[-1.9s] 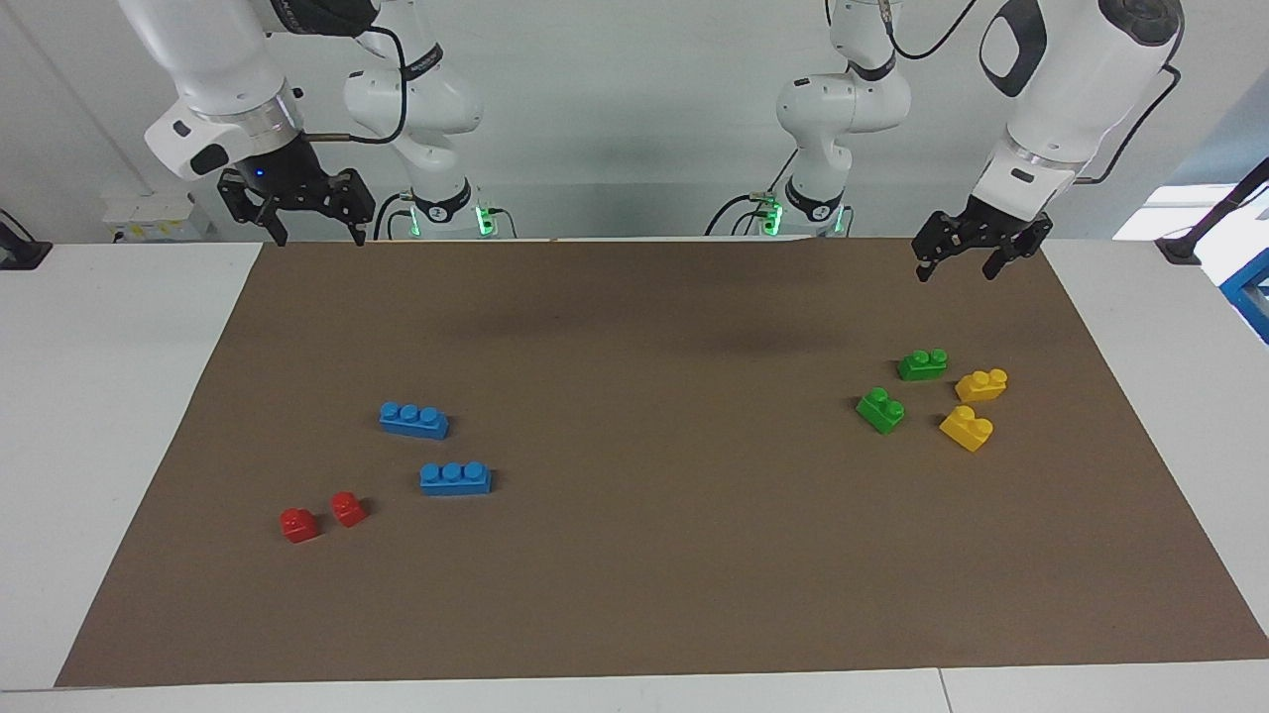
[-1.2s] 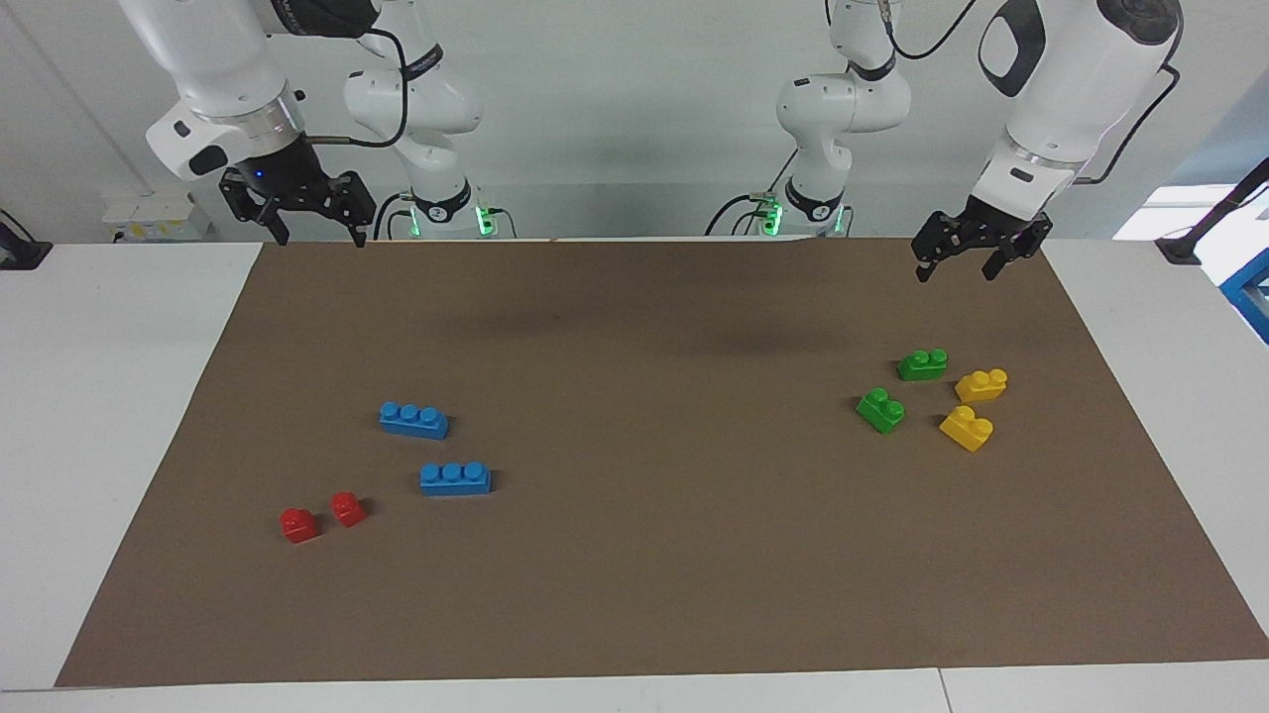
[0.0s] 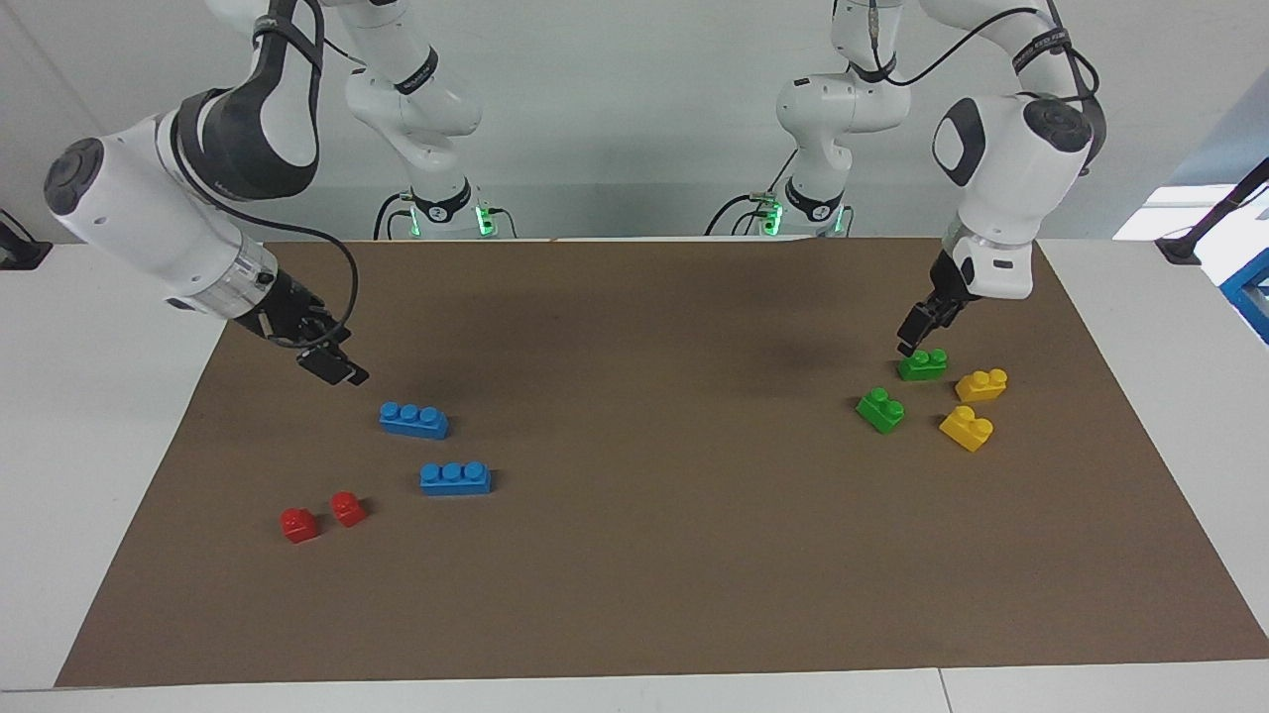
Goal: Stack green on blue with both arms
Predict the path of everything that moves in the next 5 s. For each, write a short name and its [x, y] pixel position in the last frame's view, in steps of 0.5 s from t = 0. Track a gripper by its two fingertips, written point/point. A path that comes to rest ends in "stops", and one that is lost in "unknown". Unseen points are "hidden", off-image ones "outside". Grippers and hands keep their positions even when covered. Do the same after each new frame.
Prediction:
long blue brick: [456, 477] [456, 477] [456, 477] [456, 477] [456, 477] [456, 477] [456, 477] [460, 468] [502, 445] [647, 406] [673, 410]
green brick: [880, 410] [880, 410] [880, 410] [880, 410] [880, 410] [879, 408] [875, 412] [878, 414] [891, 403] [846, 378] [771, 363]
robot's left gripper: [908, 352]/[942, 325] [886, 414]/[906, 379] [879, 429]/[898, 392] [880, 441]/[896, 404] [886, 443]/[900, 408] [882, 444]/[897, 409] [884, 436]/[890, 423] [888, 438]/[894, 424] [907, 428]/[909, 412] [869, 398]/[867, 380] [790, 383]/[785, 365]
robot's right gripper: [345, 338]/[362, 377] [384, 391]/[385, 434] [410, 439]/[411, 484] [437, 439]/[440, 483] [435, 437]/[436, 480] [433, 445]/[433, 489] [437, 455]/[436, 498] [444, 467]/[445, 485] [479, 444]/[480, 464] [625, 403]/[628, 422] [655, 406]/[658, 423]

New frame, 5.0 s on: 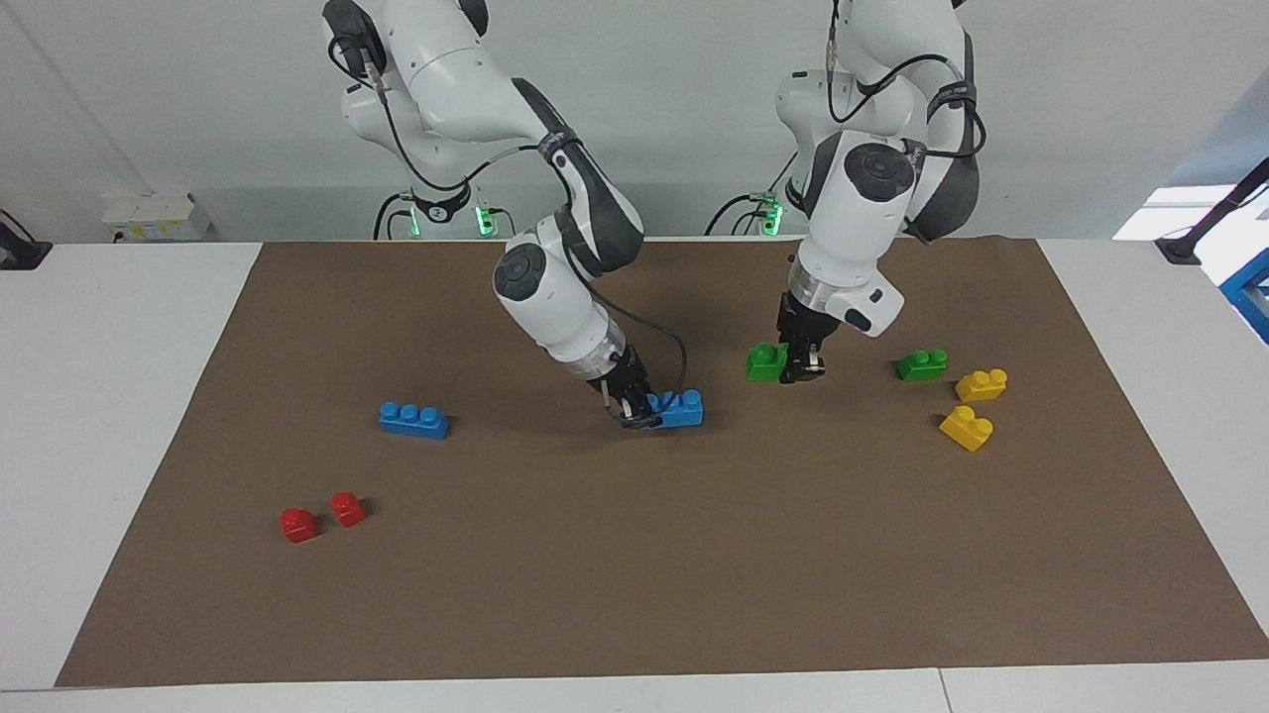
long blue brick: [674, 410] [667, 425] [658, 436] stops
green brick: [767, 362] [728, 366] [695, 375] [670, 400] [662, 406] [659, 414] [662, 420] stops
robot's left gripper: [788, 382]/[783, 364] [754, 381]/[747, 364] [717, 392]/[711, 376] [690, 418]/[685, 400] [683, 425]/[680, 408] [678, 434]/[676, 417] [684, 441]/[682, 423] [684, 446]/[683, 429] [684, 450]/[684, 425] [699, 454]/[698, 408] [780, 435]/[776, 388]
robot's right gripper: [655, 407]/[657, 424] [650, 426]/[650, 444] [645, 431]/[644, 448] [644, 433]/[643, 450] [644, 433]/[643, 450] [644, 433]/[643, 450] [644, 433]/[643, 450] [645, 433]/[643, 450] [645, 433]/[643, 450] [645, 433]/[643, 450] [641, 418]/[638, 459]

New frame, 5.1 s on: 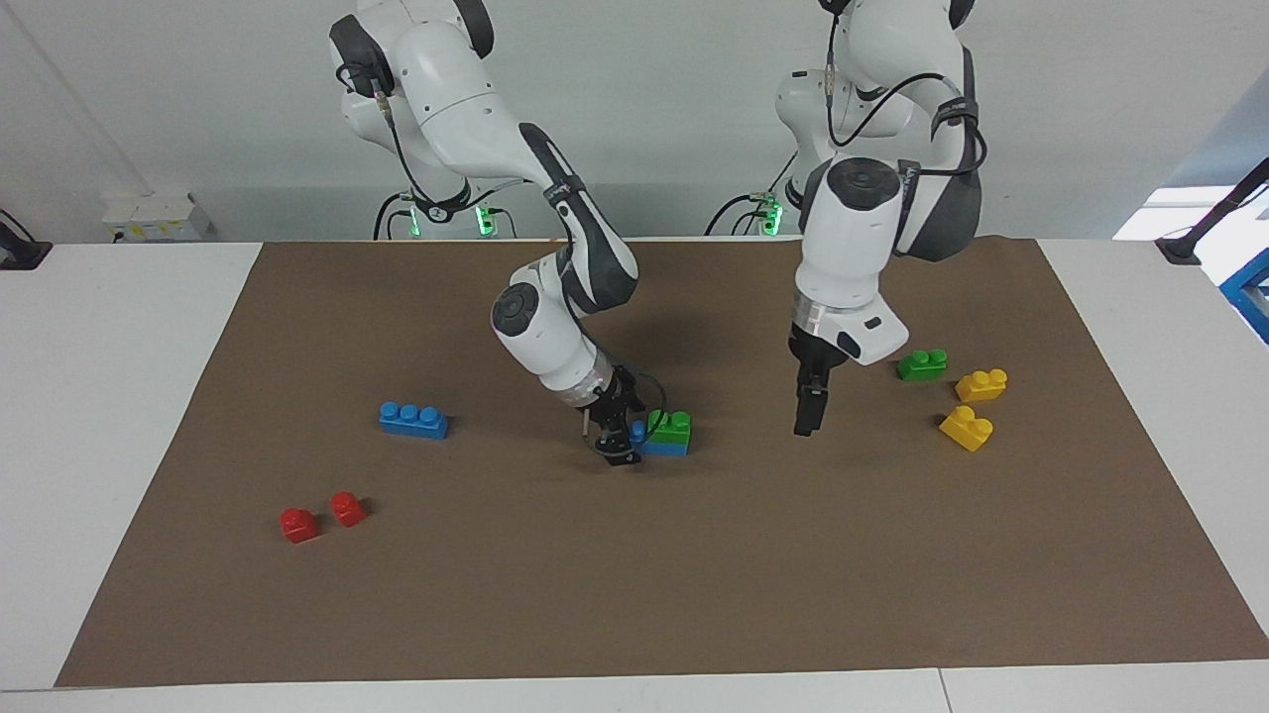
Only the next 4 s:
robot's left gripper: [803, 433]/[803, 386] [892, 412]/[924, 376] [917, 374]/[971, 358] [913, 313]/[972, 302] [915, 296]/[976, 291] [912, 294]/[974, 289] [913, 278]/[974, 274] stops
robot's right gripper: [641, 415]/[637, 460] [612, 421]/[606, 471] [527, 417]/[514, 472] [409, 375]/[440, 409] [346, 334]/[407, 341] [330, 302]/[395, 306] [313, 290]/[380, 296] [304, 288]/[371, 296] [301, 288]/[369, 295]

